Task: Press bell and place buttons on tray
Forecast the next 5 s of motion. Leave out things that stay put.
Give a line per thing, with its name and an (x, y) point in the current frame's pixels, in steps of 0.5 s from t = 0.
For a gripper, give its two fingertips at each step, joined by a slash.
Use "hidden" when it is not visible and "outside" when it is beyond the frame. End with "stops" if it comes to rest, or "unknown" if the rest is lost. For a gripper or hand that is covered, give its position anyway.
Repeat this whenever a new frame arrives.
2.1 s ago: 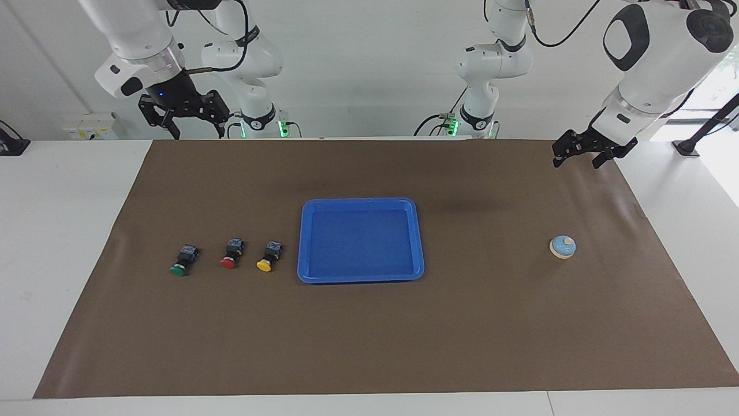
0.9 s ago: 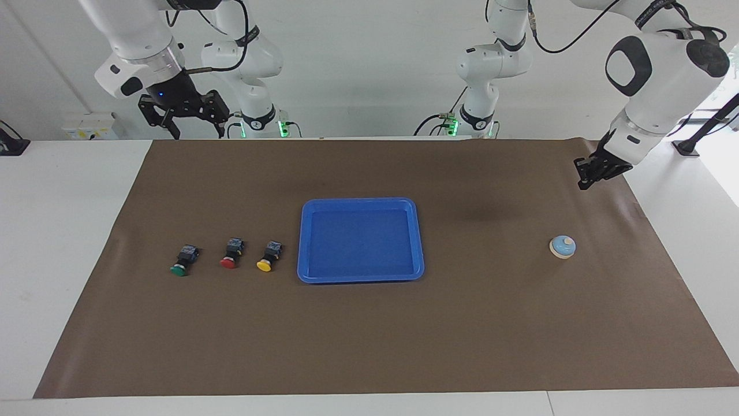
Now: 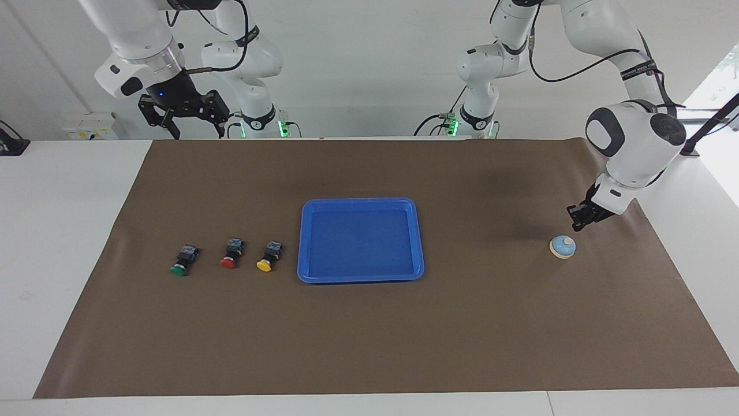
yellow push button: (270, 257) (270, 257) (270, 257) (270, 257) (270, 257) (270, 257) (270, 257) (270, 256) (284, 250) (309, 244) (329, 245)
robot's left gripper: (577, 230)/(579, 230) (568, 240)/(570, 240) (564, 241)/(576, 240) (559, 195)/(593, 194) (551, 172)/(586, 171) (551, 172)/(585, 171) (546, 172)/(581, 171) (548, 168)/(583, 166) stops
robot's right gripper: (179, 136)/(221, 133) (179, 136)/(221, 133) (172, 135)/(213, 134) (174, 141)/(216, 140) (220, 193)/(257, 190) (250, 245)/(283, 243) (253, 255)/(285, 253) (258, 255)/(283, 254) (265, 255)/(279, 255) (310, 238)/(325, 238) (322, 245)/(335, 245)

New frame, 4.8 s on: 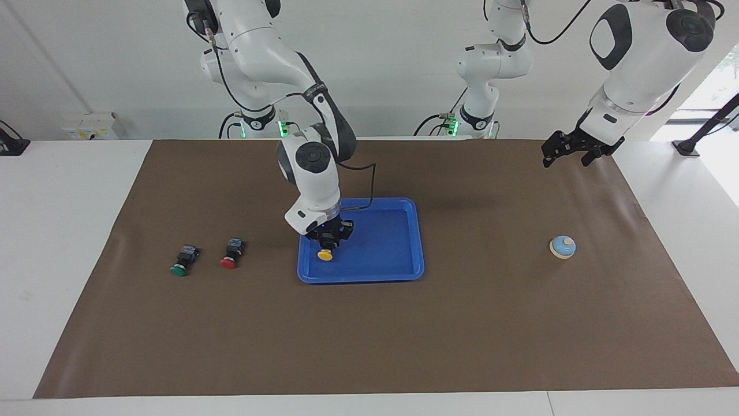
red push button: (232, 253) (232, 253) (232, 253) (232, 253) (232, 253) (232, 253) (242, 251) (308, 233) (357, 234) (363, 239) (361, 240)
robot's right gripper: (323, 244)/(337, 244) (324, 243)/(339, 243) (282, 230)/(316, 233) (209, 245)/(244, 245) (218, 254)/(250, 254) (225, 252)/(243, 252) (230, 252)/(244, 252) (300, 233)/(316, 232) (359, 231)/(373, 231) (355, 238)/(371, 239) (302, 223)/(335, 229)

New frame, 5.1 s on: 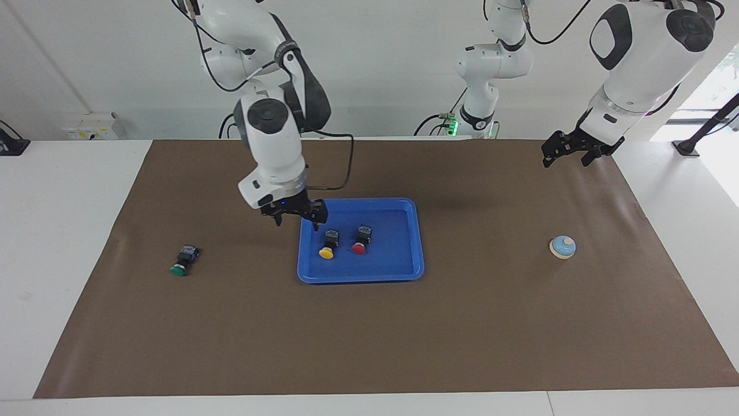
green push button: (185, 260) (185, 260) (185, 260) (185, 260) (185, 260) (210, 255) (297, 235) (363, 225) (383, 234) (388, 243) (389, 244)
robot's right gripper: (281, 224)/(315, 228) (178, 235)/(213, 239) (169, 246)/(201, 251) (169, 254)/(200, 258) (181, 258)/(194, 260) (190, 251)/(205, 252) (290, 234)/(305, 234) (371, 223)/(385, 223) (379, 241)/(392, 241) (379, 238)/(401, 239) (367, 224)/(399, 229)

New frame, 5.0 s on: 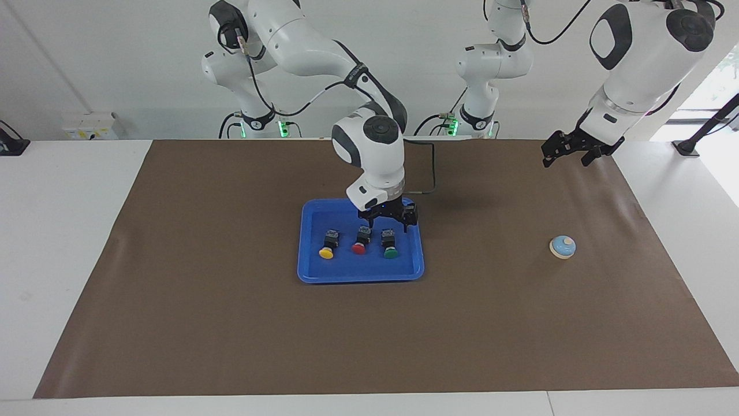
robot's left gripper: (548, 165)/(584, 164) (548, 165)/(584, 164) (548, 165)/(584, 164) (548, 165)/(584, 164) (548, 165)/(584, 164) (555, 168)/(575, 167) (571, 169)/(572, 169) (595, 201)/(595, 201) (599, 227)/(599, 227) (587, 237)/(587, 237) (577, 247)/(577, 247)
robot's right gripper: (369, 225)/(401, 230) (285, 219)/(323, 219) (206, 193)/(247, 189) (185, 142)/(228, 140) (181, 140)/(225, 138) stops

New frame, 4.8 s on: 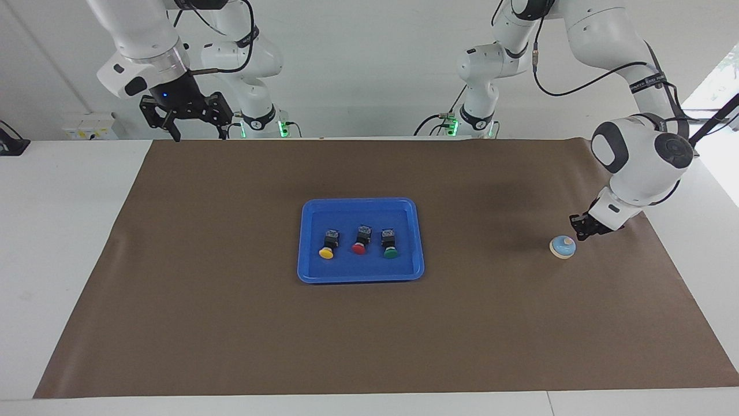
robot's left gripper: (580, 243)/(580, 243) (575, 249)/(575, 249) (583, 225)/(598, 226) (574, 187)/(612, 188) (569, 177)/(605, 178) (564, 171)/(601, 172) (557, 160)/(595, 162) stops
robot's right gripper: (180, 138)/(223, 136) (180, 138)/(223, 136) (180, 138)/(223, 136) (180, 138)/(223, 136) (180, 138)/(223, 136) (180, 138)/(223, 136) (180, 138)/(223, 136) (180, 138)/(223, 136) (180, 138)/(223, 136) (176, 138)/(219, 137) (164, 139)/(207, 137)

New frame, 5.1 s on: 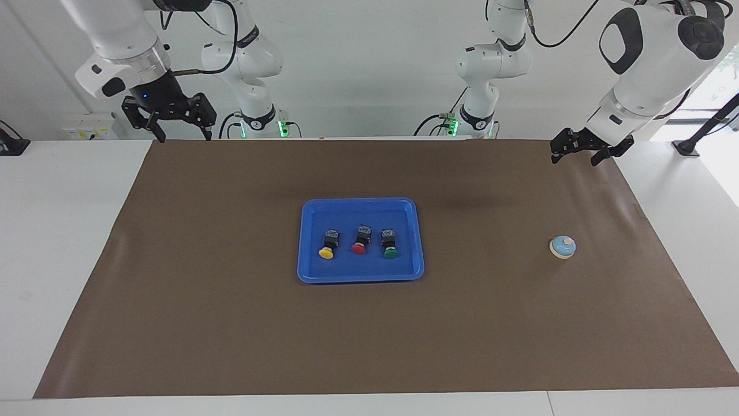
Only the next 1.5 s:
robot's right gripper: (162, 139)/(206, 137) (167, 152)/(209, 150) (165, 157)/(208, 156) (157, 159)/(201, 158)

